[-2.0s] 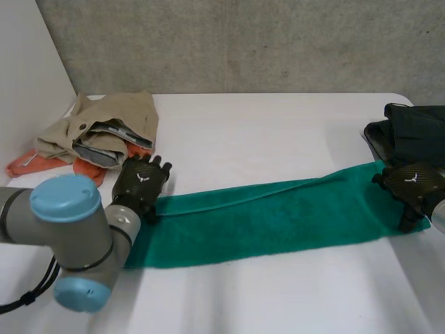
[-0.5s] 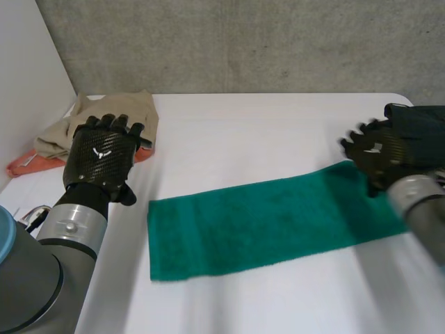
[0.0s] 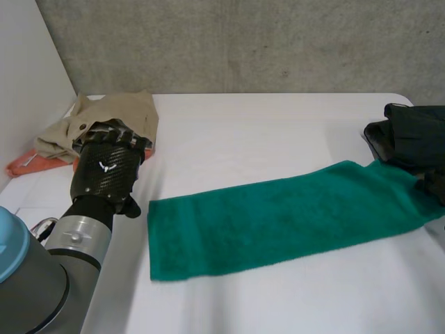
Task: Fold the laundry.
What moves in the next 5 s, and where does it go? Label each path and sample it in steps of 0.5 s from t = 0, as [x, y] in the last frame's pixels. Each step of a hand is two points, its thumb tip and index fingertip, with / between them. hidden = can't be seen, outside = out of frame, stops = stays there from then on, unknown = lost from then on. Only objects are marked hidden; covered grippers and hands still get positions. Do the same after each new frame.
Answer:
green towel: [292, 218] [292, 217] [285, 219] [243, 227] [233, 230] [227, 232] [211, 235] [208, 238] stops
left robot hand: [135, 212]/[148, 143] [136, 217]/[147, 144] [124, 200]/[130, 124] [112, 193]/[116, 114] [182, 195]/[197, 121] [177, 221]/[188, 155] [134, 204]/[140, 130] [174, 224]/[179, 150] [191, 262]/[197, 194] [193, 231]/[204, 163] [196, 200]/[211, 132]
right robot hand: [442, 212]/[418, 184] [443, 215]/[420, 182] [399, 182]/[379, 158] [216, 217]/[205, 202] [262, 224]/[225, 163] [295, 254]/[261, 209] [236, 260]/[184, 205] [245, 234]/[210, 169] [247, 260]/[214, 205] [246, 266]/[209, 211] [246, 272]/[204, 217]

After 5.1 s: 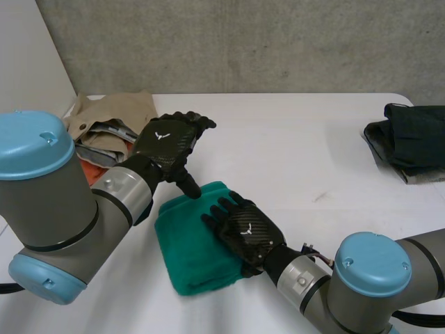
green towel: [208, 239] [206, 236] [205, 235] [205, 234] [206, 233] [208, 232] [210, 232] [233, 217] [284, 199] [284, 198] [293, 180]
left robot hand: [196, 194]/[213, 125] [197, 197]/[214, 127] [197, 200]/[215, 131] [197, 203]/[215, 135] [197, 205]/[214, 137] [196, 206]/[214, 138] [196, 208]/[214, 139] [196, 207]/[214, 139] [196, 210]/[216, 141] [197, 212]/[217, 143] [199, 209]/[218, 140]
right robot hand: [245, 273]/[203, 218] [245, 266]/[203, 213] [246, 267]/[204, 217] [245, 264]/[204, 215] [243, 259]/[205, 215] [242, 258]/[209, 219] [241, 256]/[213, 224] [261, 234]/[234, 202] [309, 243]/[271, 197] [310, 235]/[274, 191] [315, 205]/[289, 168]

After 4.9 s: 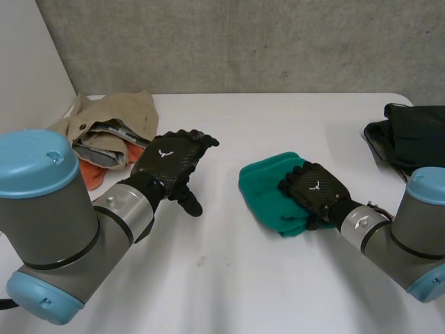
green towel: [286, 195] [321, 121] [423, 101] [420, 116] [419, 122] stops
khaki shorts: [104, 129] [104, 129] [104, 129] [104, 129] [104, 129] [110, 121] [146, 127] [212, 174] [241, 191] [251, 187] [254, 192]
left robot hand: [197, 212]/[217, 143] [203, 196]/[224, 125] [229, 190]/[256, 112] [260, 191]/[304, 103] [194, 148]/[222, 65] [101, 104]/[107, 65] [141, 92]/[149, 62] [169, 145]/[182, 89] [170, 193]/[185, 149] [167, 182]/[180, 157] [176, 151]/[186, 129]
right robot hand: [310, 225]/[282, 186] [336, 125]/[318, 97] outside outside outside [345, 194]/[314, 131] [356, 207]/[328, 142] [349, 216]/[321, 142] [302, 259]/[272, 189] [298, 232]/[271, 175] [328, 177]/[308, 127]

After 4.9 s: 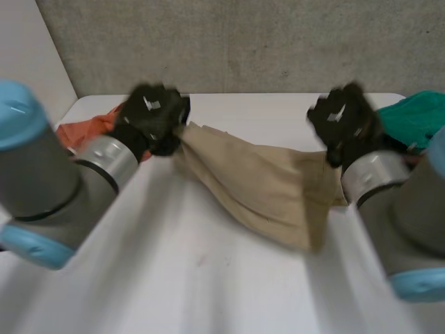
khaki shorts: [263, 184] [220, 224] [219, 211] [226, 203] [235, 197] [244, 190] [243, 179] [240, 144] [240, 72] [240, 74] [241, 127]
left robot hand: [174, 145]/[184, 124] [186, 174]/[195, 152] [178, 176]/[184, 154] [176, 189]/[182, 165] [175, 203]/[182, 179] [174, 218]/[183, 192] [163, 186]/[172, 162] [152, 129]/[160, 107] [142, 50]/[150, 33] [147, 75]/[157, 55] [162, 169]/[175, 142]
right robot hand: [332, 161]/[311, 116] [314, 240]/[292, 170] [313, 192]/[297, 155] [312, 199]/[298, 166] [312, 219]/[299, 183] [312, 240]/[300, 201] [348, 186]/[333, 151] [374, 118]/[359, 87] [373, 57]/[363, 29] [363, 78]/[353, 51] [348, 155]/[334, 126]

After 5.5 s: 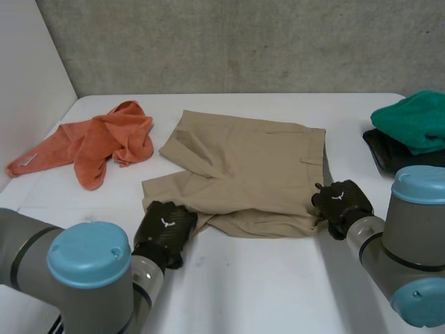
khaki shorts: [241, 179] [241, 178] [255, 193] [266, 209] [268, 200] [268, 185] [275, 188] [291, 202] [301, 200] [307, 201] [297, 205]
left robot hand: [177, 264]/[193, 230] [168, 240]/[180, 214] [146, 253]/[166, 218] [171, 227]/[190, 194] [192, 192]/[209, 148] [209, 157]/[225, 98] [204, 188]/[218, 118] [177, 163]/[180, 81] [174, 171]/[177, 92] [172, 177]/[176, 100] [179, 170]/[185, 92]
right robot hand: [334, 232]/[316, 202] [334, 234]/[314, 202] [361, 238]/[337, 209] [370, 220]/[347, 196] [366, 208]/[346, 171] [362, 199]/[342, 144] [387, 205]/[378, 184] [321, 161]/[296, 127] [375, 197]/[351, 154] [411, 212]/[391, 174] [378, 202]/[355, 171]

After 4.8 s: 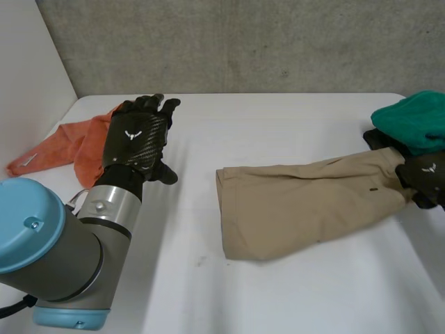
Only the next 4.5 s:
green towel: [419, 122] [419, 122] [419, 122] [419, 122] [419, 122] [419, 122] [419, 122] [419, 125] [420, 128] [419, 131]
khaki shorts: [307, 202] [280, 209] [264, 214] [264, 215] [263, 214] [262, 209] [262, 187] [326, 152] [407, 114] [419, 110]
left robot hand: [172, 179]/[177, 102] [189, 158]/[196, 78] [213, 174]/[219, 101] [239, 225]/[245, 166] [236, 196]/[255, 127] [235, 195]/[254, 125] [232, 193]/[250, 124] [235, 191]/[255, 119] [240, 188]/[261, 114] [262, 188]/[295, 105]
right robot hand: [417, 200]/[401, 180] [318, 205]/[285, 157] [274, 215]/[235, 156] [306, 228]/[275, 175] [308, 225]/[271, 164] [291, 250]/[253, 197] [290, 205]/[268, 170] outside outside outside

